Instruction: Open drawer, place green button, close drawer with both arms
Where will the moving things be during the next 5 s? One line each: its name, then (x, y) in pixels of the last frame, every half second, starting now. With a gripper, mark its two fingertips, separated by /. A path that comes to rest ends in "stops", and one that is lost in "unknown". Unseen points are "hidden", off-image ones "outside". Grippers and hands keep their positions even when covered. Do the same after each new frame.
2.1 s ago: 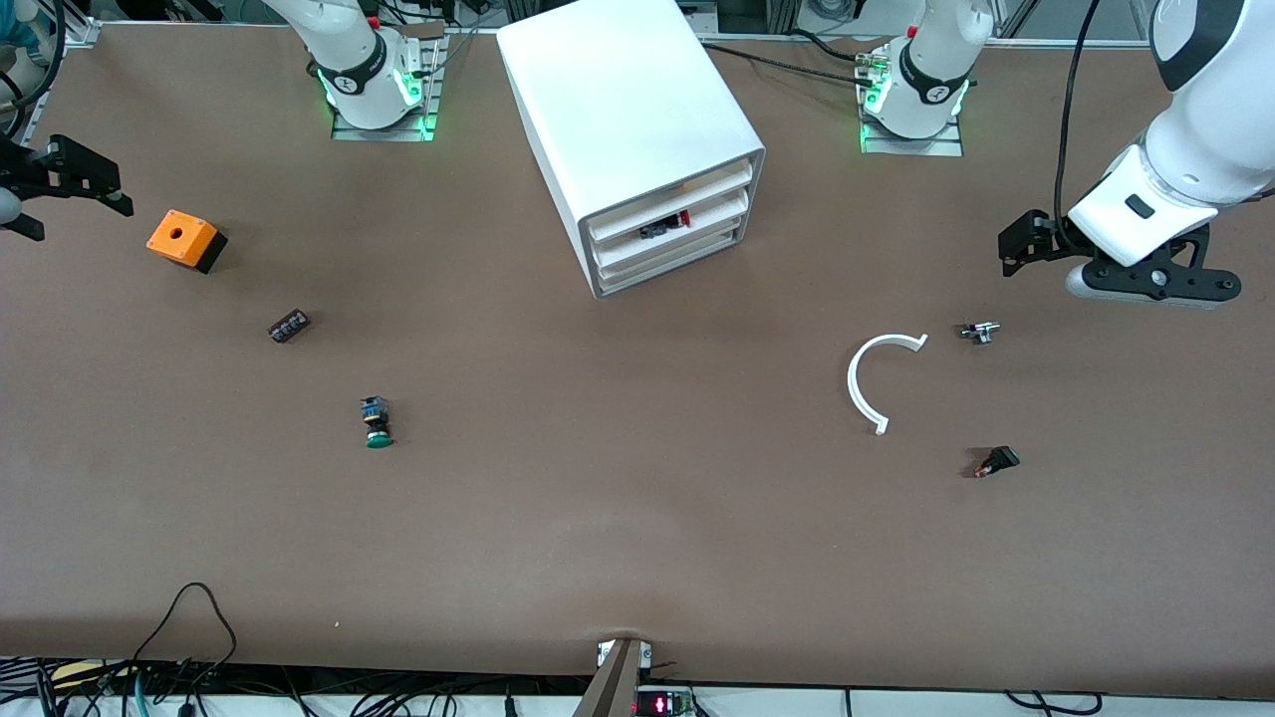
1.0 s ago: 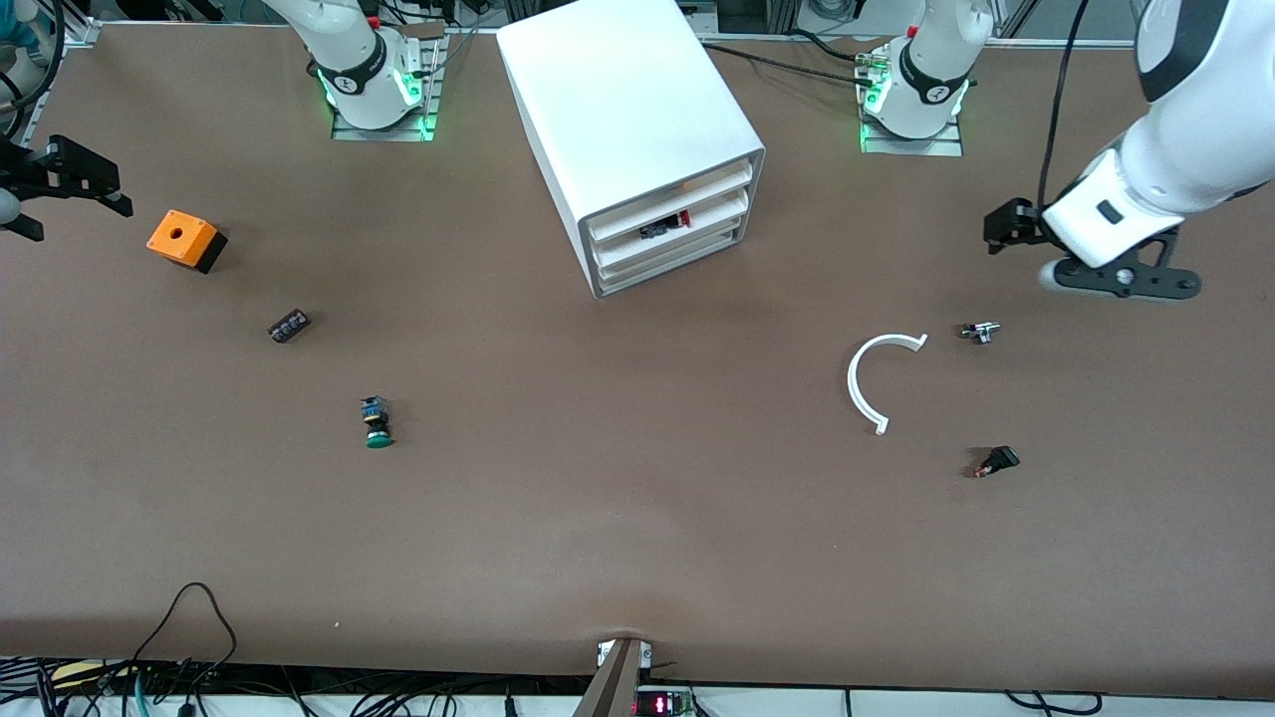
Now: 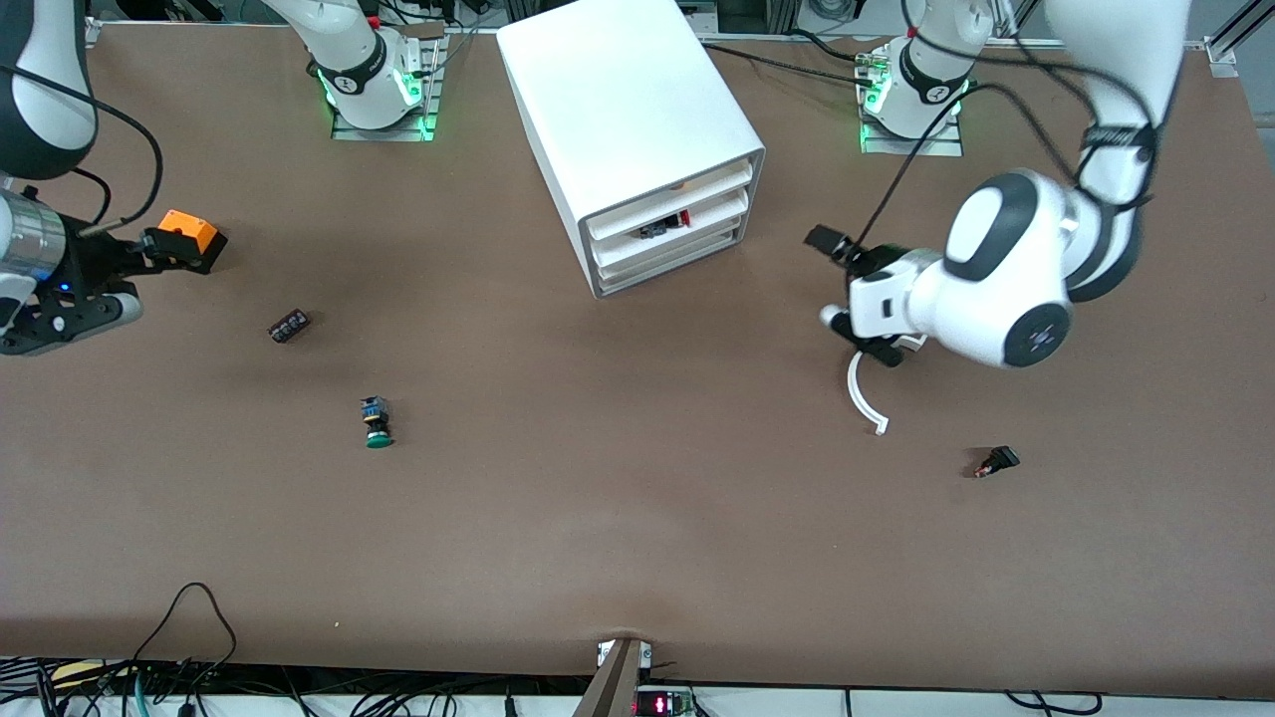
white drawer: (651, 219) (651, 219) (651, 219) (651, 219) (651, 219) (651, 219) (651, 219) (652, 224) (662, 243) (676, 270) (683, 284)
robot's left gripper: (810, 237)/(851, 267) (747, 262)/(766, 292) (724, 264)/(727, 281) (714, 243)/(717, 260) (707, 236)/(707, 252) (702, 237)/(702, 241) (702, 240)/(702, 244) (703, 257)/(704, 261) (718, 283)/(718, 286) (734, 307)/(734, 311) (743, 324)/(744, 328)
robot's right gripper: (136, 291)/(202, 268) (204, 373)/(267, 347) (271, 403)/(327, 380) (312, 431)/(363, 412) (341, 431)/(391, 411) (341, 425)/(387, 407) (352, 419)/(378, 409) (356, 420)/(374, 413) (356, 420)/(373, 413) (356, 421)/(374, 414) (341, 437)/(360, 429)

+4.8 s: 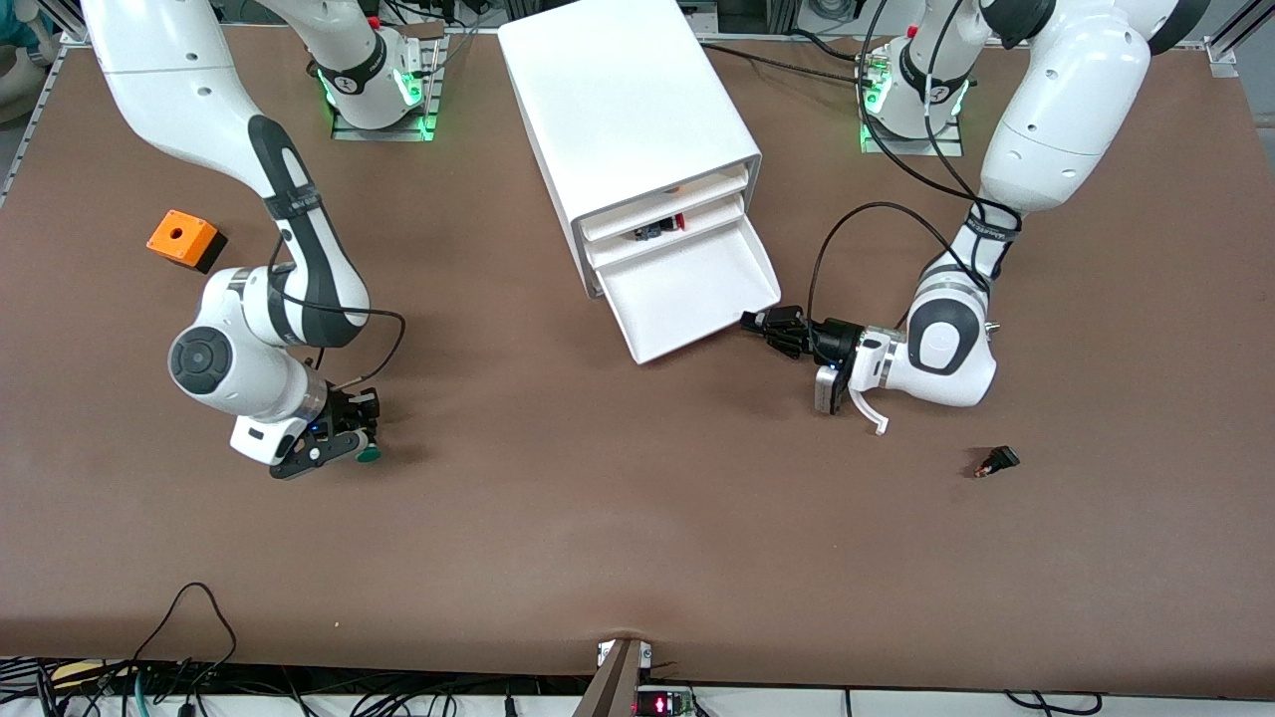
green button: (367, 436) (371, 450) (468, 424) (557, 382) (594, 351) (632, 320) (667, 291) (670, 296) (673, 300) stops
robot's left gripper: (740, 319)/(741, 322) (748, 324)/(750, 332) (792, 327)/(806, 358) (876, 306)/(914, 339) (1011, 307)/(1081, 344) (1051, 328)/(1137, 342) (1070, 331)/(1151, 341) (1044, 286)/(1126, 294) stops
robot's right gripper: (350, 430)/(368, 423) (352, 442)/(372, 432) (442, 421)/(461, 406) (531, 387)/(543, 367) (573, 369)/(576, 348) (626, 326)/(624, 307) (648, 307)/(644, 288) (663, 306)/(658, 288) (664, 314)/(659, 296) (669, 321)/(662, 293) (683, 336)/(671, 285)

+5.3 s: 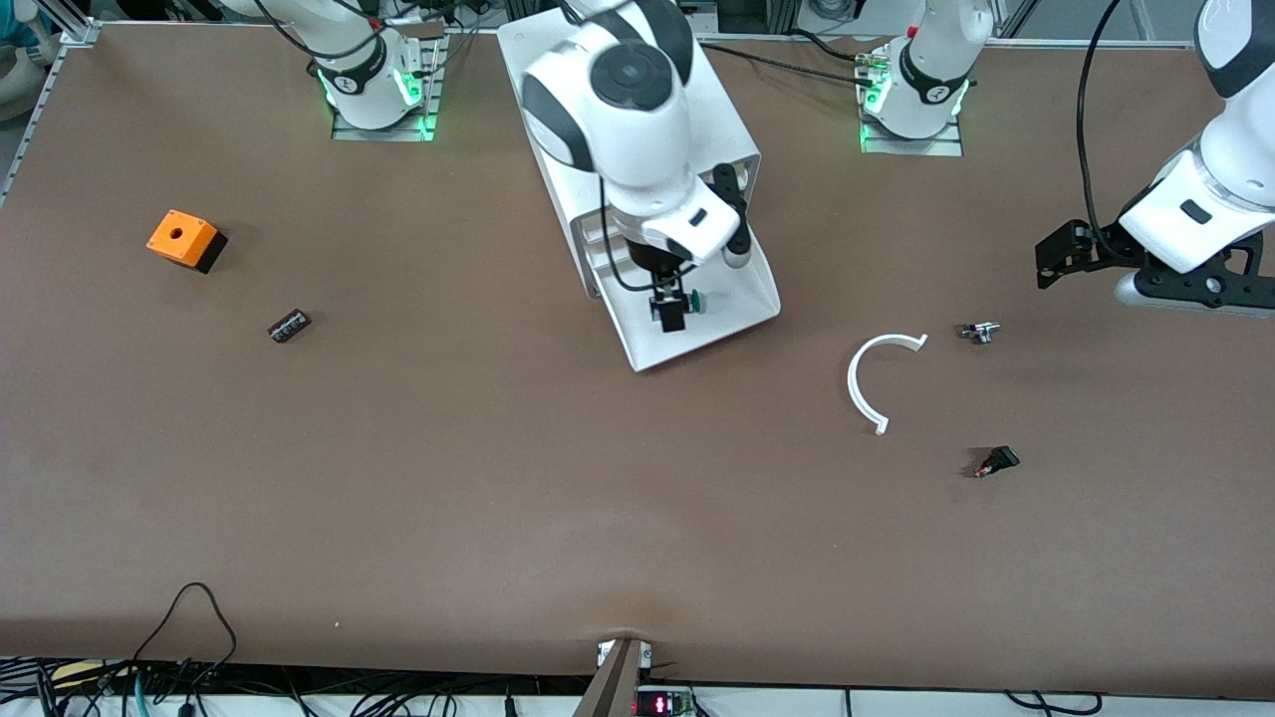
green button: (675, 305) (675, 305) (675, 305) (675, 305) (675, 305) (675, 305) (675, 304) (664, 279) (653, 255) hidden hidden
white drawer: (683, 287) (683, 287) (683, 287) (683, 287) (683, 287) (683, 287) (683, 286) (669, 260) (655, 234) (649, 223) (647, 219)
robot's left gripper: (1042, 282)/(1123, 289) (1042, 278)/(1123, 285) (987, 310)/(1054, 309) (882, 362)/(940, 351) (787, 371)/(839, 352) (733, 384)/(781, 365) (705, 365)/(752, 346) (681, 330)/(728, 312) (666, 300)/(714, 285) (658, 284)/(706, 271) (652, 275)/(700, 261)
robot's right gripper: (671, 328)/(664, 272) (556, 329)/(582, 263) (390, 322)/(467, 276) (259, 348)/(333, 337) (102, 321)/(177, 316) (4, 291)/(95, 269) (9, 282)/(99, 261) (21, 263)/(107, 241) outside/(67, 224) outside/(88, 227) outside/(88, 230)

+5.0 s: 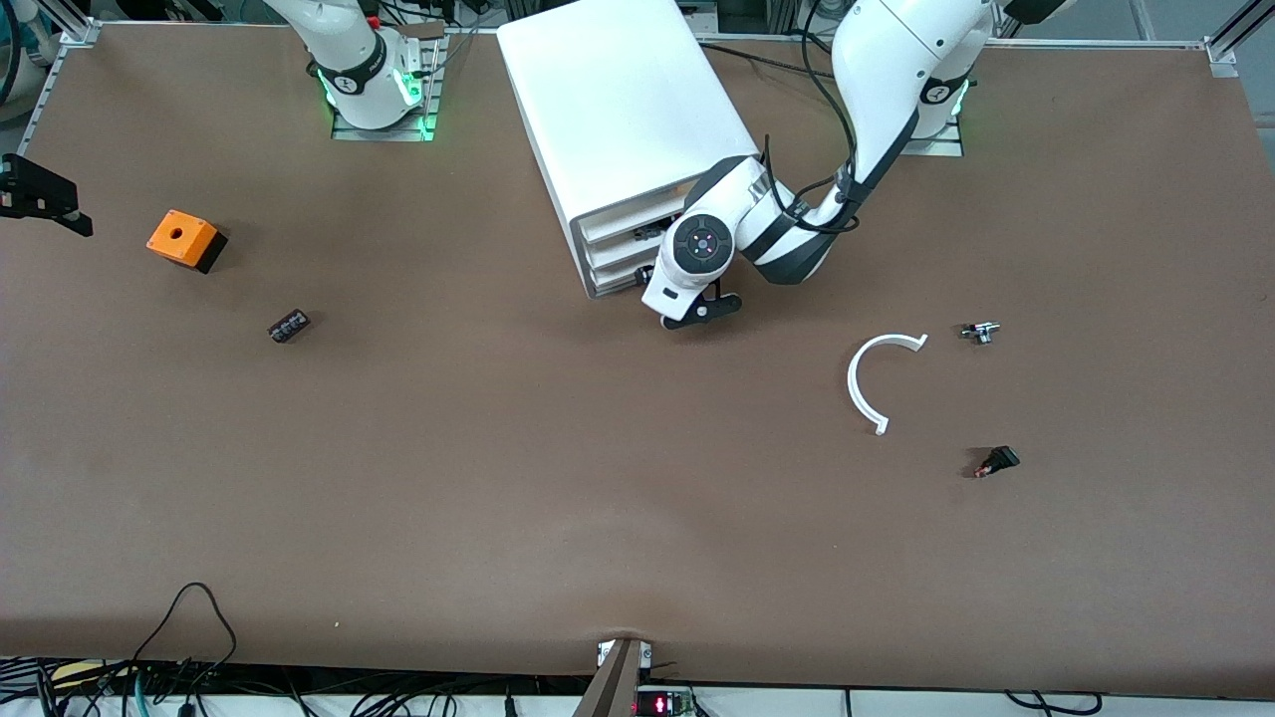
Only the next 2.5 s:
robot's left gripper: (652, 275)/(700, 261) (653, 274)/(700, 260) (678, 318)/(729, 301) (745, 337)/(803, 331) (922, 327)/(996, 342) (1001, 309)/(1087, 329)

